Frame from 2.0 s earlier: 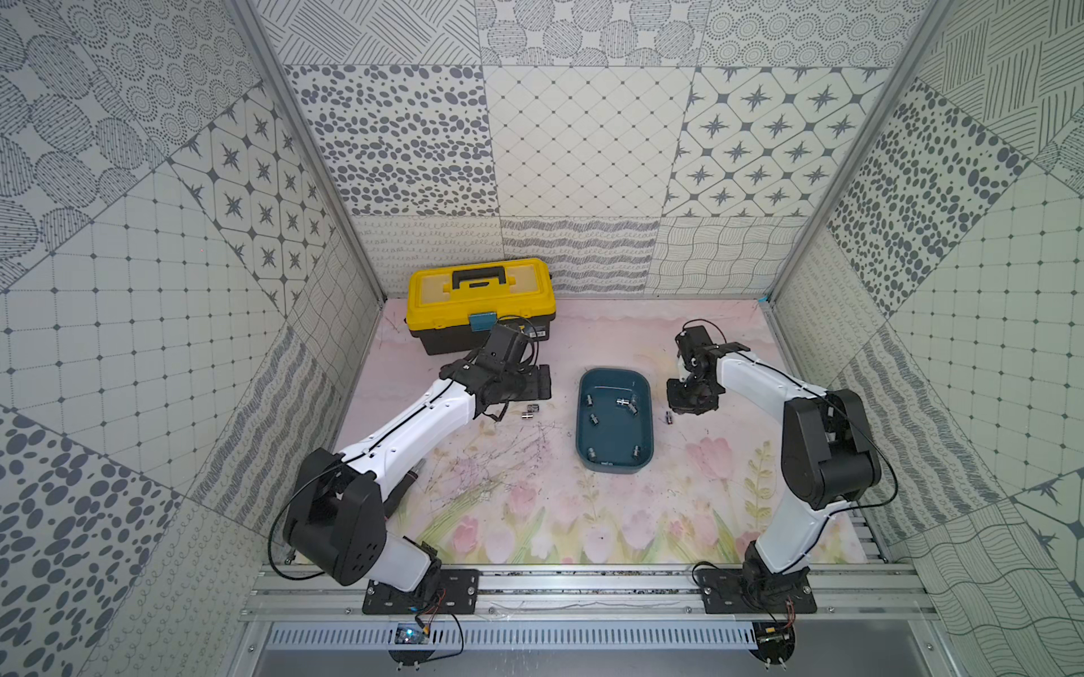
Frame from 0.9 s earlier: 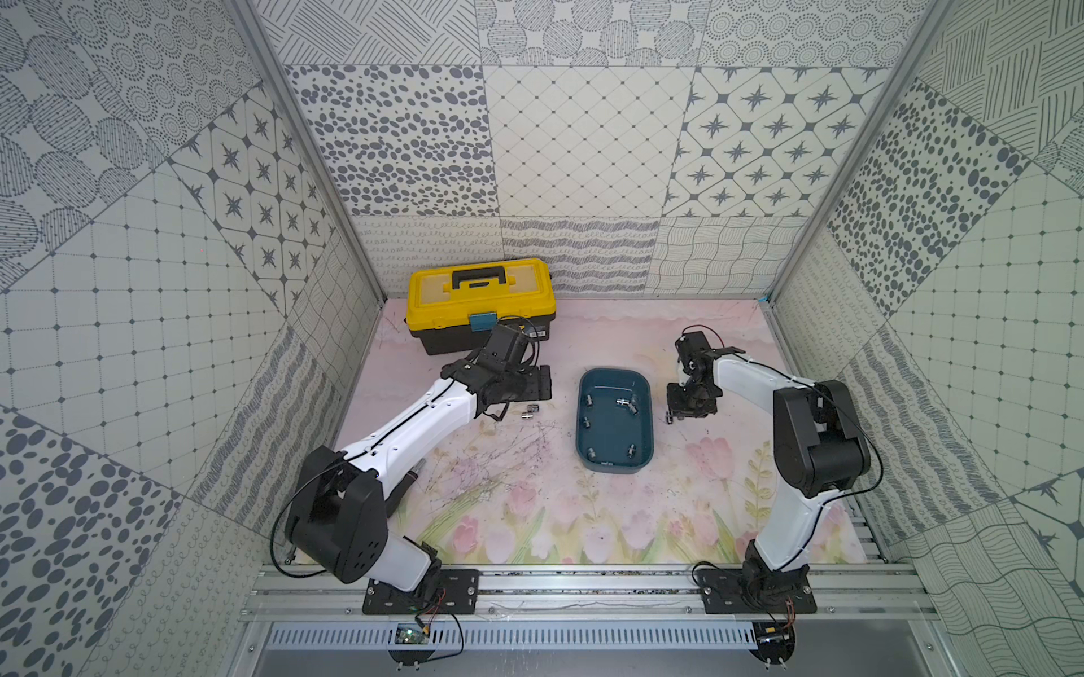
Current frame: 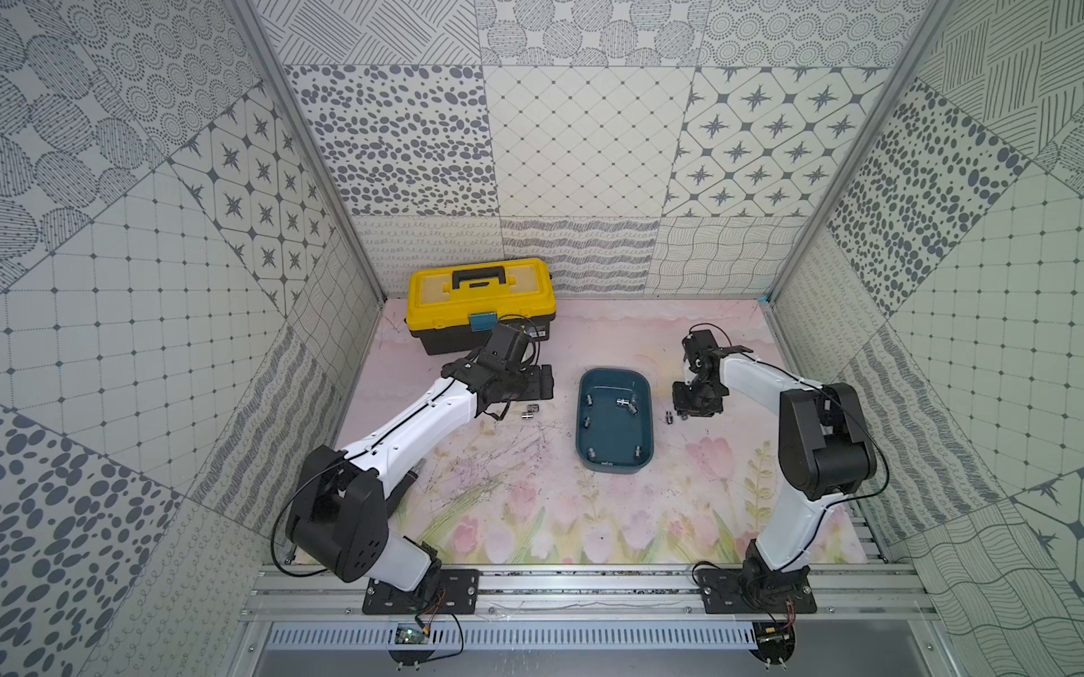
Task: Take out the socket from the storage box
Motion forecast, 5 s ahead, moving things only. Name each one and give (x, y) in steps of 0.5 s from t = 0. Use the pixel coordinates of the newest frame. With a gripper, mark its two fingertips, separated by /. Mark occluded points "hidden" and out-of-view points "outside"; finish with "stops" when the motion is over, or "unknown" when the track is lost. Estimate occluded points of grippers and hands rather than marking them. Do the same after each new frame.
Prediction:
small silver socket: (622, 401) (622, 401) hidden hidden hidden hidden hidden hidden (625, 423) (621, 432) (616, 446)
robot's left gripper: (514, 386)/(552, 383) (524, 384)/(562, 383) (582, 395)/(617, 400) (614, 410)/(641, 415) (616, 406)/(638, 411) (619, 397)/(638, 401) (618, 396)/(636, 399) (616, 396)/(633, 399) (612, 400)/(631, 404) (616, 399)/(635, 404) (609, 407)/(627, 412)

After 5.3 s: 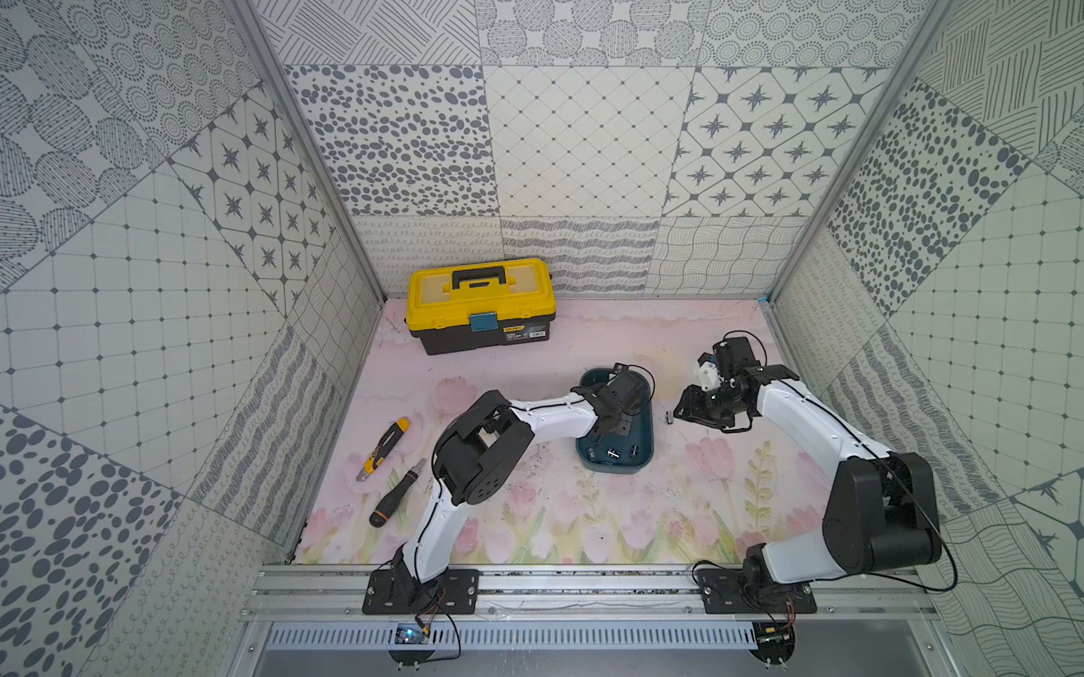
robot's left gripper: (607, 414)/(626, 419) (608, 419)/(620, 422) (607, 402)/(620, 405) (558, 394)/(571, 395) (525, 430)/(538, 430) (522, 443)/(535, 442) (523, 440)/(543, 439) (524, 427)/(549, 425) (513, 407)/(543, 401) stops
robot's right gripper: (675, 414)/(691, 419) (676, 415)/(692, 419) (674, 412)/(690, 417) (669, 411)/(685, 417) (664, 413)/(680, 419) (660, 416)/(675, 422) (655, 411)/(671, 415) (627, 404)/(644, 403) (599, 424)/(612, 412) (592, 433)/(601, 415) (590, 435)/(597, 419)

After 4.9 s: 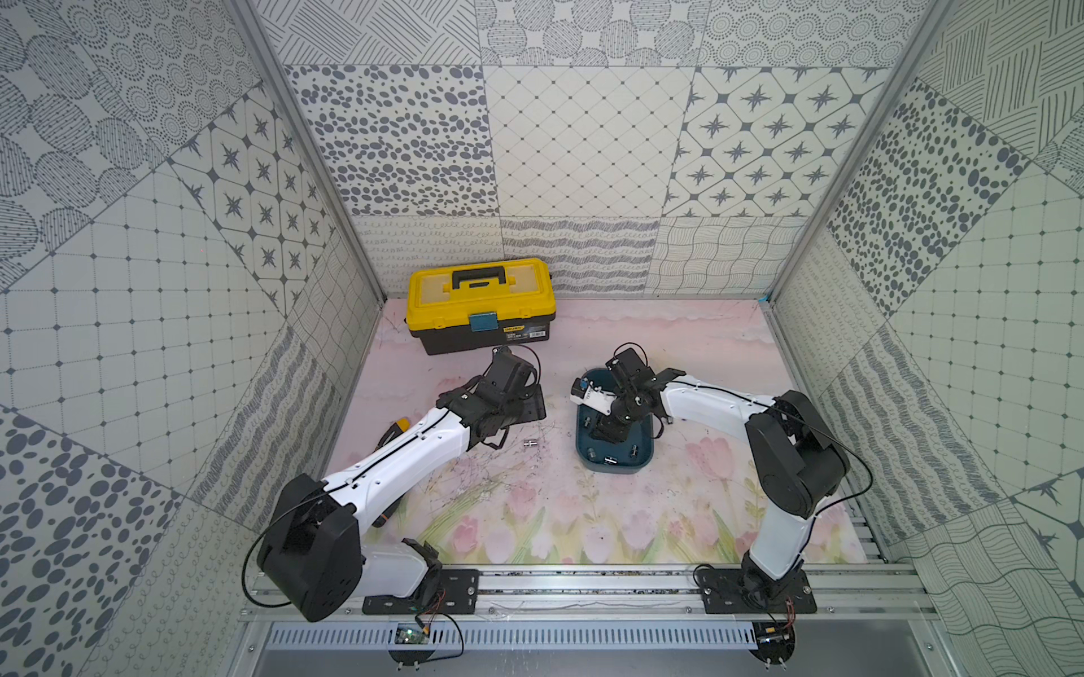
robot's right gripper: (591, 437)/(597, 420) (587, 431)/(594, 414) (584, 434)/(590, 417) (584, 433)/(589, 416) (585, 431)/(589, 418) (589, 429)/(592, 420) (604, 412)/(609, 403) (636, 394)/(645, 388) (657, 398)/(668, 394) (610, 418)/(622, 410) (594, 428)/(606, 418)

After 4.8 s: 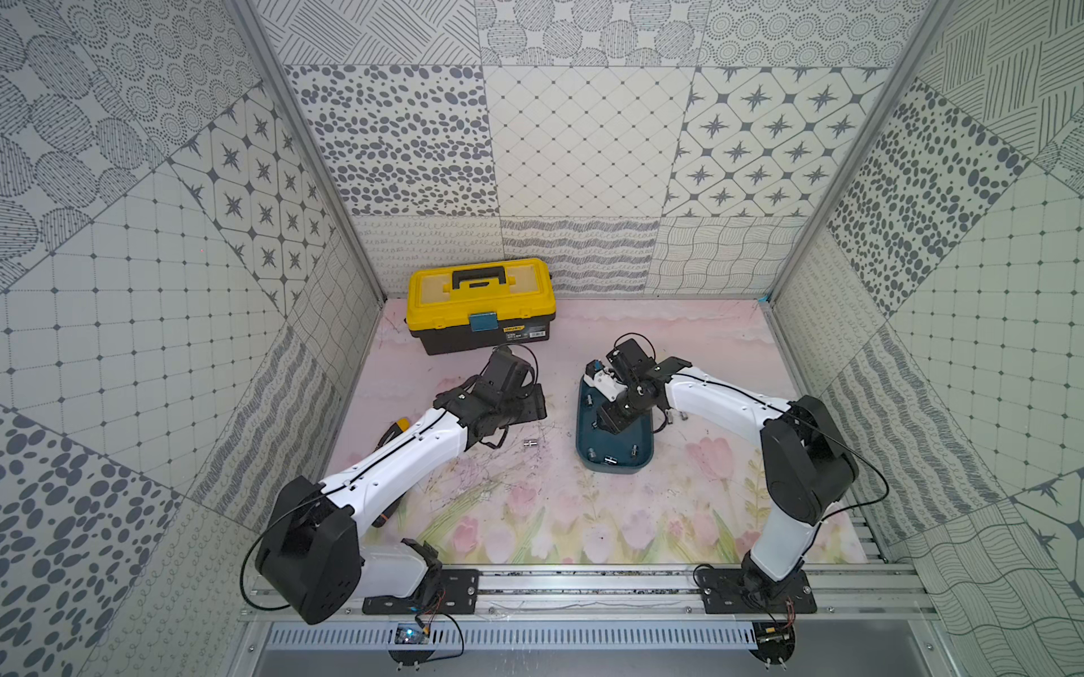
robot's right gripper: (598, 426)/(611, 417) (594, 429)/(607, 419) (589, 433)/(601, 422) (590, 430)/(598, 420) (590, 430)/(600, 419) (593, 431)/(604, 419) (596, 430)/(602, 423) (604, 426)/(610, 419) (641, 392)/(649, 387) (662, 402)/(671, 399) (660, 399)/(668, 396)

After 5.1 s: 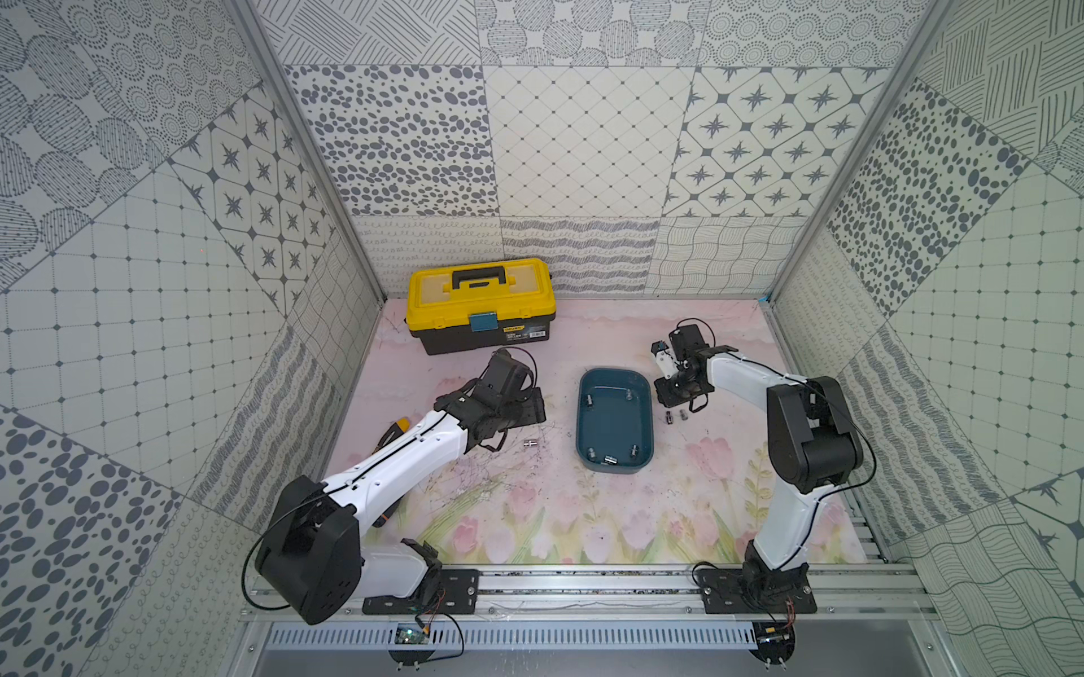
robot's left gripper: (509, 410)/(542, 404) (509, 410)/(542, 404) (511, 407)/(543, 400) (521, 393)/(553, 388) (573, 385)/(605, 386) (607, 400)/(632, 403) (611, 406)/(633, 408) (615, 396)/(636, 398) (617, 394)/(636, 395) stops
robot's right gripper: (660, 400)/(668, 397) (659, 401)/(671, 396) (658, 398)/(672, 394) (659, 387)/(674, 382) (662, 378)/(679, 377) (658, 396)/(674, 398) (655, 399)/(668, 401) stops

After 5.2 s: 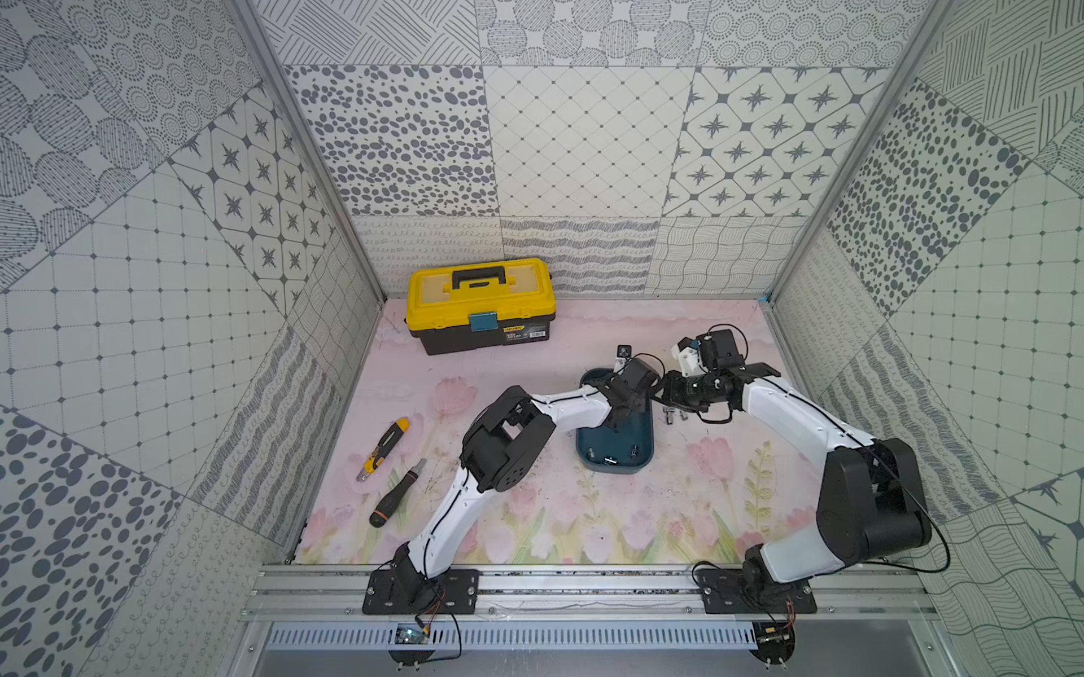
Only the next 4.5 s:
robot's left gripper: (626, 391)/(633, 392) (624, 391)/(630, 391) (598, 392)/(605, 392) (535, 397)/(542, 396) (508, 423)/(515, 421) (507, 431)/(516, 428) (507, 429)/(524, 423) (510, 422)/(527, 415) (509, 408)/(528, 400) (504, 406)/(523, 397)
robot's right gripper: (650, 396)/(662, 399) (650, 396)/(661, 399) (650, 396)/(661, 399) (642, 398)/(653, 401) (625, 395)/(636, 396) (615, 396)/(626, 396) (609, 401)/(621, 401) (607, 403)/(619, 404) (594, 401)/(606, 401) (589, 398)/(605, 397)

